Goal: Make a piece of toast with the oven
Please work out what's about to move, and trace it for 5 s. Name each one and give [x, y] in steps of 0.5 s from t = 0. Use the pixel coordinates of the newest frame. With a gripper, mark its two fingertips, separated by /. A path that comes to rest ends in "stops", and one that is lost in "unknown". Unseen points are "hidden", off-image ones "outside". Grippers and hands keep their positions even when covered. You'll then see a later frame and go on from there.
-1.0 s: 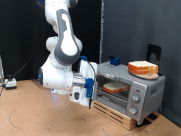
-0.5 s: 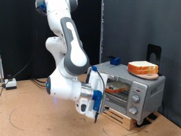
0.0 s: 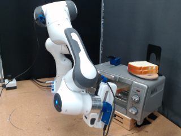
gripper: [114, 114]/[119, 98] [117, 125]/[122, 108] [123, 126]/[127, 110] [129, 124]/[133, 108] [132, 120]/[135, 112] [135, 115]/[136, 113] [136, 115]/[136, 113] [139, 114]/[139, 114] [137, 116]/[137, 116] [131, 121]/[134, 111] [128, 121]/[133, 106]

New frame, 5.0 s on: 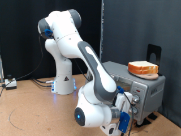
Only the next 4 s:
gripper: [128, 121]/[133, 106] [129, 120]/[133, 105] [130, 117]/[133, 106] [131, 112]/[131, 110] stops

